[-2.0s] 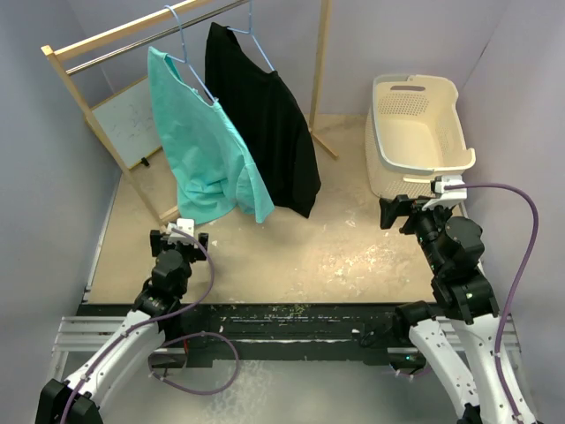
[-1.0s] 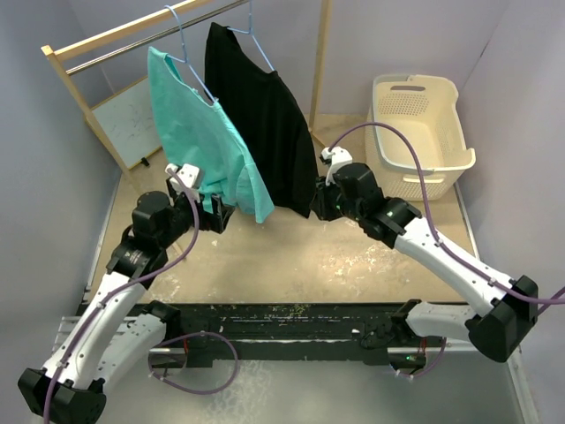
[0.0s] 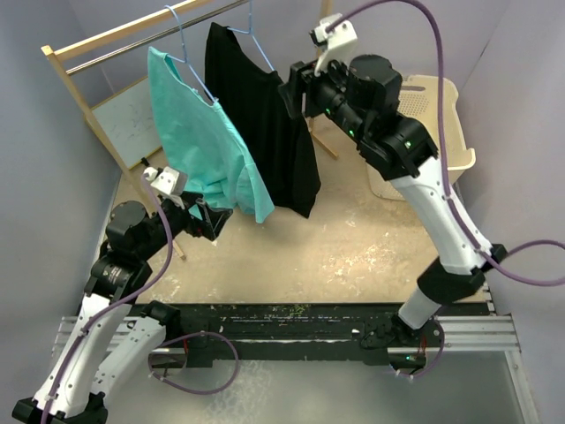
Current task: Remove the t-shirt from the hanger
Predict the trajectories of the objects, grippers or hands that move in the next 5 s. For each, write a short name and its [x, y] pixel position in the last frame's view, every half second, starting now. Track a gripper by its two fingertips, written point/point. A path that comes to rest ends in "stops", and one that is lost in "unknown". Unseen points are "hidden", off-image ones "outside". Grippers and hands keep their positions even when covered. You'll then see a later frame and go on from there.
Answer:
black t-shirt: [262, 129] [262, 129] [262, 129] [263, 128] [267, 123] [300, 124] [340, 207] [346, 233] [345, 230] [339, 221] [330, 215]
light blue wire hanger: [252, 50] [252, 50] [252, 50] [252, 50] [263, 43] [297, 44] [328, 151] [327, 180] [323, 178] [326, 170] [324, 164]
robot's left gripper: [203, 194]/[230, 207] [202, 195]/[227, 208] [202, 195]/[227, 208] [201, 194]/[227, 207] [203, 194]/[230, 210] [215, 187]/[238, 210] [236, 126]/[256, 156] [287, 132]/[288, 168] [307, 144]/[304, 176] [317, 155]/[317, 167] [300, 140]/[304, 153]
robot's right gripper: [281, 86]/[303, 76] [292, 72]/[303, 68] [279, 68]/[289, 62] [268, 73]/[273, 71] [280, 63]/[280, 63] [315, 68]/[315, 68] [354, 174]/[354, 174] [351, 205]/[351, 205] [349, 200]/[349, 200] [356, 190]/[361, 185] [381, 197]/[408, 188]

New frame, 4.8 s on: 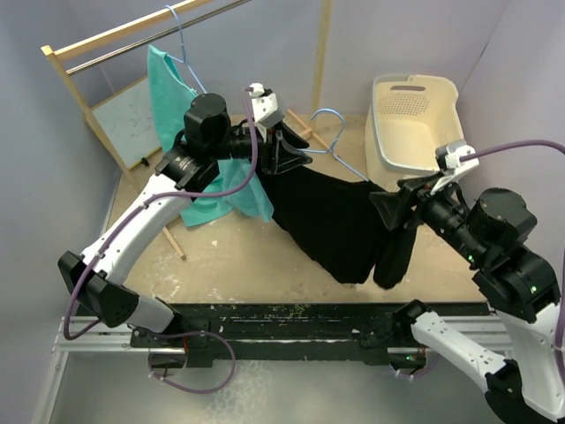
black t-shirt: [335, 216] [322, 212] [309, 208] [297, 201] [288, 200] [284, 209] [288, 205] [280, 206] [273, 208] [272, 214] [276, 223]
turquoise t-shirt: [206, 153] [202, 155] [199, 157] [197, 157] [193, 156] [192, 156] [190, 155] [186, 155] [185, 155] [187, 155] [192, 155]
light blue wire hanger: [328, 165] [319, 163] [311, 158] [296, 145] [289, 143] [286, 155] [278, 145] [264, 142] [240, 136] [242, 128] [303, 138]
light blue wire hanger: [190, 76] [187, 75] [184, 75] stops
robot's left gripper: [309, 144]/[312, 157] [295, 138]/[300, 151] [285, 133]/[290, 147] [272, 128]/[280, 142] [254, 119]/[263, 133] [258, 130]/[265, 145] [244, 124]/[254, 139] [224, 123]/[236, 136] [208, 125]/[222, 137] [202, 119]/[216, 130] [267, 121]/[277, 130]
robot's right gripper: [371, 190]/[395, 179] [384, 203]/[414, 195] [385, 206]/[385, 206] [384, 195]/[387, 194] [379, 207]/[399, 199] [365, 210]/[387, 194] [388, 190]/[388, 190] [394, 192]/[394, 192] [382, 190]/[382, 190] [369, 195]/[369, 195] [399, 203]/[419, 193]

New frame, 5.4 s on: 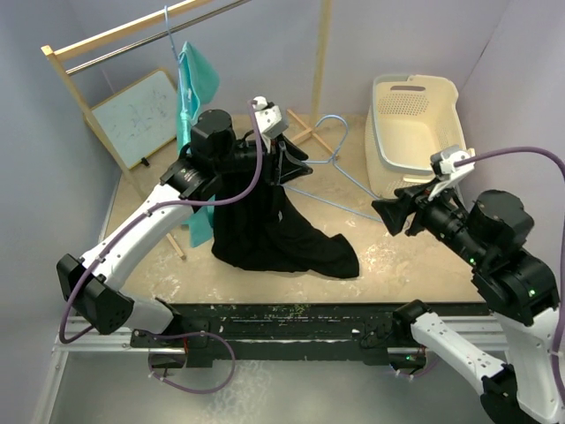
black t-shirt: [268, 229] [269, 228] [274, 234] [278, 238] [278, 238] [278, 238] [278, 238] [278, 238] [278, 238] [273, 240] [282, 248]
light blue wire hanger: [333, 176] [334, 180] [356, 181] [362, 150] [335, 73] [309, 33] [295, 33] [300, 33] stops
robot's left gripper: [308, 157]/[312, 167] [314, 160]/[316, 172] [306, 139]/[317, 160] [249, 146]/[268, 167] [185, 181]/[204, 198] [148, 206]/[169, 216] [154, 214]/[175, 223] [162, 215]/[182, 223] stops
robot's right gripper: [374, 198]/[393, 188] [370, 201]/[373, 199] [385, 198]/[385, 198] [394, 179]/[394, 179] [352, 79]/[352, 79] [328, 22]/[328, 22] [309, 60]/[322, 56] [326, 142]/[357, 131] [280, 236]/[305, 226] [248, 242]/[271, 230] [262, 238]/[262, 237]

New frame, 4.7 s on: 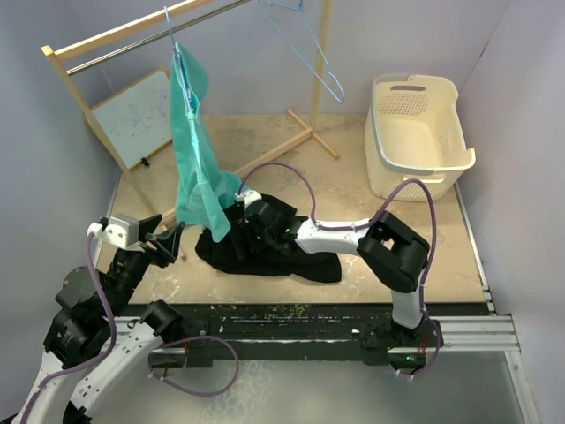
black t-shirt: [265, 243] [297, 253] [367, 161] [423, 106] [472, 75] [479, 86] [454, 80] [407, 139] [404, 143] stops
turquoise t-shirt: [200, 157] [207, 163] [207, 160] [205, 158] [206, 159] [206, 159] [206, 159] [206, 159] [206, 159] [204, 154] [218, 154]
light blue wire hanger: [185, 75] [185, 75] [187, 75] [187, 75] [187, 75] [187, 75] [187, 75] [187, 75] [187, 75] [186, 73] [201, 72]
robot's right gripper: [237, 248]/[260, 235] [291, 238]/[291, 238] [375, 134]/[375, 134] [447, 26]/[447, 26] outside [510, 7]/[510, 7] [502, 9]/[502, 9] [409, 87]/[424, 98] [301, 87]/[318, 75] [207, 127]/[222, 117] [223, 114]/[223, 114]

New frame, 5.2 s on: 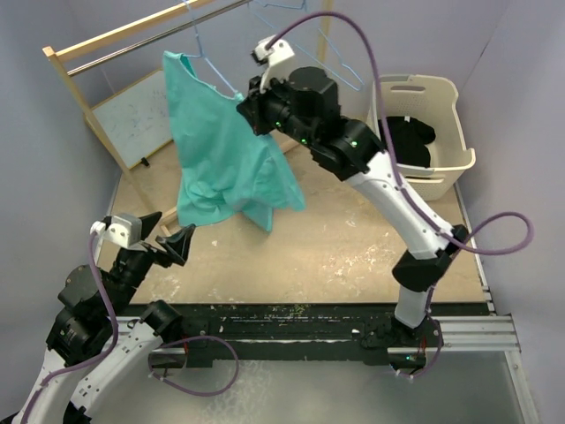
turquoise t-shirt: [225, 154] [266, 159] [294, 206] [308, 238] [302, 244] [287, 224] [274, 216] [271, 223] [269, 228] [263, 234] [253, 240]
light blue wire hanger: [209, 71] [253, 63] [271, 142] [285, 193] [289, 196] [270, 175] [256, 169] [249, 181] [237, 190] [217, 203] [203, 213]
robot's left gripper: [162, 210]/[193, 222] [174, 208]/[206, 226] [201, 168]/[232, 197] [250, 168]/[266, 198] [264, 197]/[264, 198] [235, 190]/[235, 190] [220, 188]/[220, 188] [215, 207]/[216, 208] [203, 211]/[203, 212] [185, 224]/[185, 225] [163, 241]/[163, 242]
robot's right gripper: [241, 103]/[241, 103] [284, 91]/[284, 91] [316, 183]/[316, 183] [341, 226]/[341, 226] [332, 229]/[339, 217] [342, 236]/[362, 217] [360, 219]/[374, 211] [348, 205]/[356, 199] [395, 182]/[395, 182] [395, 187]/[395, 187] [396, 189]/[396, 189]

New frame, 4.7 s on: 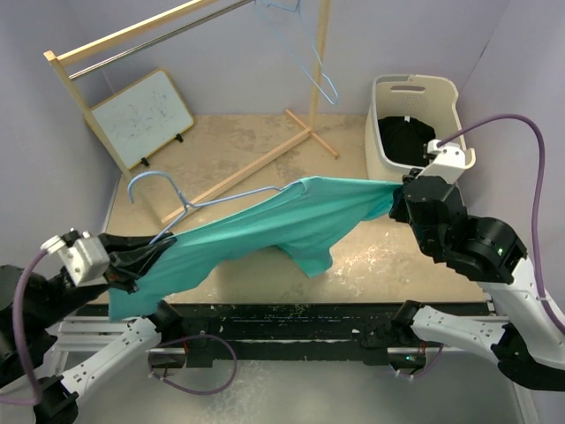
turquoise t-shirt: [258, 238] [249, 243] [259, 249] [257, 247] [260, 249] [264, 250] [264, 243] [248, 251] [244, 263] [250, 266] [272, 254]
light blue wire hanger: [207, 209] [199, 217] [241, 212] [236, 211] [232, 217] [235, 219] [234, 211] [231, 207] [272, 212] [306, 214] [332, 195]
robot's left gripper: [171, 232]/[171, 232] [161, 240]/[161, 240] [216, 231]/[217, 232] [205, 232]/[205, 233] [199, 234]/[199, 235] [202, 237]/[202, 238] [199, 232]/[199, 232] [194, 230]/[194, 231] [245, 223]/[245, 223] [275, 223]/[275, 224] [292, 192]/[292, 192]
robot's right gripper: [400, 189]/[400, 189] [390, 186]/[390, 186] [350, 196]/[358, 190] [352, 220]/[375, 195] [359, 230]/[378, 196] [341, 210]/[341, 210] [362, 188]/[362, 188] [354, 193]/[354, 193] [363, 215]/[376, 196] [341, 212]/[351, 195] [355, 207]/[355, 207]

